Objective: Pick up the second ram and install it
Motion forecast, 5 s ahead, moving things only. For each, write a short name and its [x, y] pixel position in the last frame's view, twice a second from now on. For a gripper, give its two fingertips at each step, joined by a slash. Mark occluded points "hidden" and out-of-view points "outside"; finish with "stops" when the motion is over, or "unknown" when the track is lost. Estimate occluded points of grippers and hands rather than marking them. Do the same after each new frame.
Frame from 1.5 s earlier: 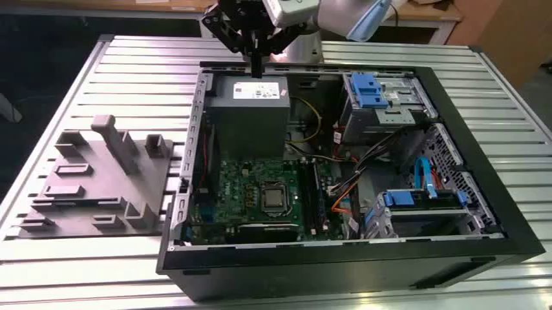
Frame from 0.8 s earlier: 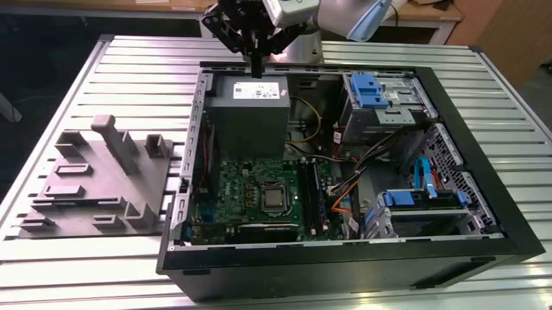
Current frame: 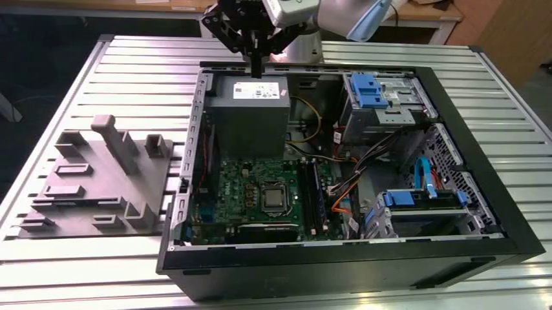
gripper: [258, 79]/[258, 79] [252, 79]/[252, 79] [246, 79]/[246, 79] [241, 79]/[241, 79] [235, 79]/[235, 79] [227, 79]/[227, 79] [218, 79]/[218, 79] [208, 79]/[208, 79] [202, 79]/[201, 79] [192, 79]/[192, 79] [184, 79]/[184, 79]

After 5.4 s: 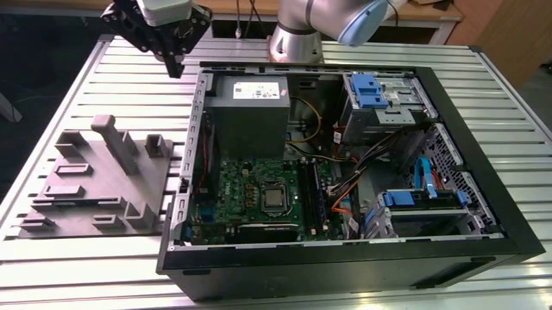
gripper: [178, 79]/[178, 79] [169, 80]/[169, 80] [163, 81]/[163, 81] [155, 83]/[155, 83] [145, 86]/[144, 86] [130, 91]/[130, 91] [121, 95]/[120, 95] [112, 99]/[112, 99] [104, 103]/[104, 103] [97, 108]/[97, 108] [90, 113]/[90, 113]

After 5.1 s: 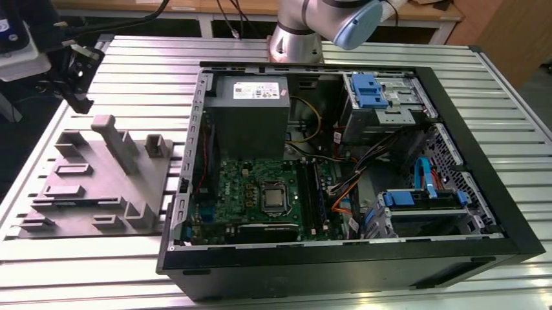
gripper: [89, 115]/[89, 115] [82, 120]/[82, 120] [77, 127]/[77, 127] [74, 134]/[74, 134] [71, 141]/[71, 141] [70, 147]/[70, 147] [69, 152]/[69, 152] [69, 156]/[69, 156] [69, 160]/[69, 160] [69, 164]/[69, 164] [69, 167]/[69, 167]

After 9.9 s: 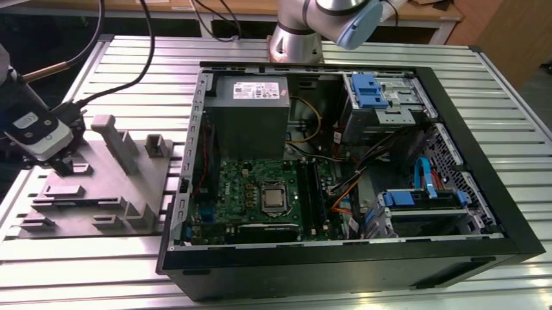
gripper: [72, 175]/[72, 175] [73, 176]/[73, 176] [73, 177]/[73, 177] [74, 178]/[74, 178] [74, 179]/[74, 179] [74, 180]/[74, 181] [75, 182]/[75, 182] [75, 183]/[75, 183] stops

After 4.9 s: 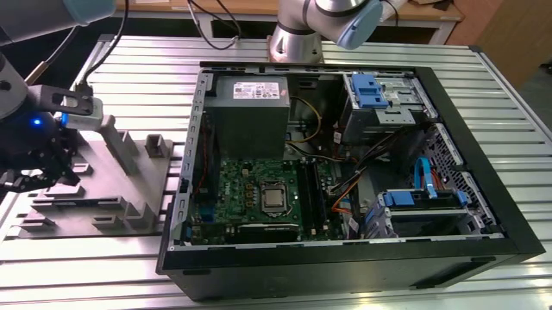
gripper: [76, 186]/[76, 186] [77, 187]/[77, 187] [77, 189]/[77, 189] [77, 189]/[77, 189] [77, 189]/[77, 189] [77, 190]/[77, 191] [76, 192]/[76, 192] [74, 194]/[74, 194] [73, 196]/[73, 196] stops

